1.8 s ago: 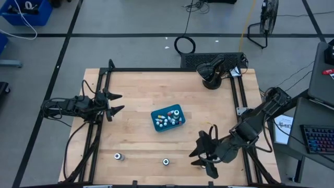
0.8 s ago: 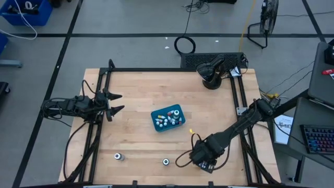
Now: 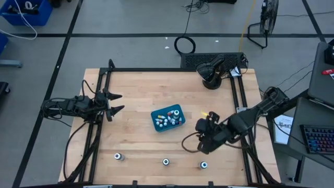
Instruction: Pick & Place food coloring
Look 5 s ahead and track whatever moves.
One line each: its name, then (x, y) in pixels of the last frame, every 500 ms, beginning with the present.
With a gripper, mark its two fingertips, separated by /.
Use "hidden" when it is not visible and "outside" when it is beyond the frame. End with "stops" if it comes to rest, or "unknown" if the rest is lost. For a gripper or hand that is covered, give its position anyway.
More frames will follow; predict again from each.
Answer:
blue food coloring bottle: (203, 166) hidden hidden hidden hidden hidden hidden (174, 130) (173, 127) (171, 122) (169, 117)
robot's right gripper: (197, 134)/(199, 128) (198, 153)/(199, 148) (204, 165)/(207, 160) (203, 166)/(207, 160) (202, 167)/(206, 161) (202, 169)/(205, 164) (201, 168)/(204, 164) (186, 150)/(187, 145) (164, 104)/(165, 99) (170, 107)/(171, 102) (170, 111)/(171, 106)

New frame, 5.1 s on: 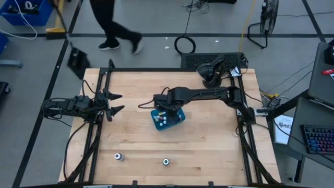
robot's left gripper: (123, 96)/(125, 106) (123, 96)/(125, 106) (123, 96)/(125, 106) (123, 96)/(125, 106) (123, 96)/(125, 106) (121, 91)/(122, 100) (121, 91)/(121, 100) (123, 94)/(123, 102) (132, 101)/(135, 108) (152, 130)/(151, 142) (167, 156)/(161, 167)
robot's right gripper: (170, 113)/(171, 108) (173, 118)/(173, 114) (174, 120)/(175, 116) (170, 121)/(172, 113) (171, 115)/(174, 107) (193, 120)/(194, 111) (209, 120)/(207, 111) (217, 121)/(214, 112) stops

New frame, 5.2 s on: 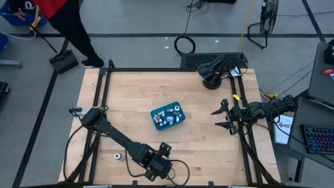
robot's left gripper: (169, 157)/(163, 168) (170, 153)/(165, 164) (170, 156)/(165, 166) (170, 157)/(167, 165) (167, 143)/(165, 148) (157, 104)/(157, 109) (156, 114)/(157, 118) (155, 112)/(157, 121) (155, 106)/(158, 117) (128, 128)/(133, 139) (117, 148)/(124, 157)

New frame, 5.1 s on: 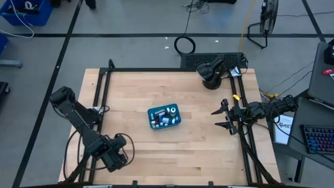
blue food coloring bottle: (166, 121) (166, 121) (166, 121) (166, 121) (166, 121) (167, 120) (172, 120) stops
white-capped food coloring bottle: hidden hidden hidden (140, 141) (149, 126) hidden hidden hidden (160, 119) stops
robot's left gripper: (116, 149)/(123, 158) (117, 152)/(123, 160) (118, 152)/(123, 159) (128, 146)/(130, 151) (152, 119)/(153, 124) (154, 115)/(155, 119) (160, 119)/(161, 123) (160, 116)/(162, 125) (158, 105)/(159, 118) (143, 107)/(141, 121) (133, 106)/(131, 119)

